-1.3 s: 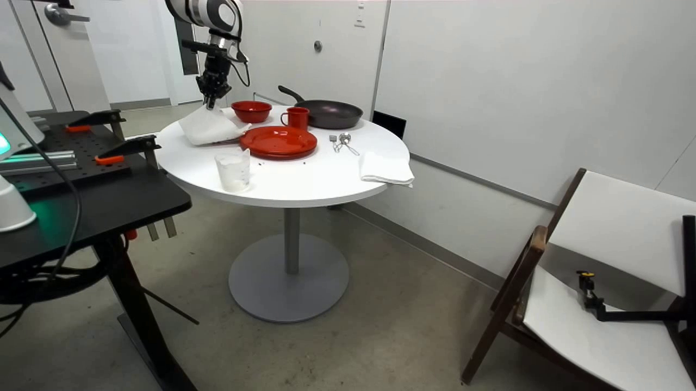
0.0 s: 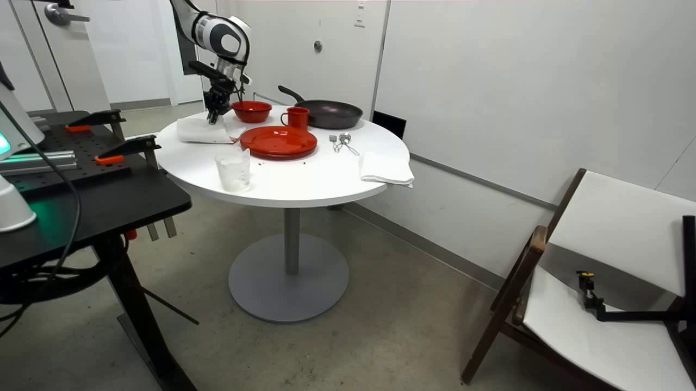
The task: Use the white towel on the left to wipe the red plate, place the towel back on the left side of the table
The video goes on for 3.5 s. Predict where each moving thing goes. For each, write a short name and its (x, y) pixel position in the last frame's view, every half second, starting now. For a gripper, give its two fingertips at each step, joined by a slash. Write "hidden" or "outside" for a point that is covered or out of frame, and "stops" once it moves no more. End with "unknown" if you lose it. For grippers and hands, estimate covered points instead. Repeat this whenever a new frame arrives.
gripper: (212, 124)/(211, 123) (217, 128)/(211, 125) (217, 128)/(212, 125) (220, 128)/(213, 123) (235, 120)/(221, 112) (245, 112)/(229, 105) (270, 115)/(259, 110) (278, 116)/(270, 111)

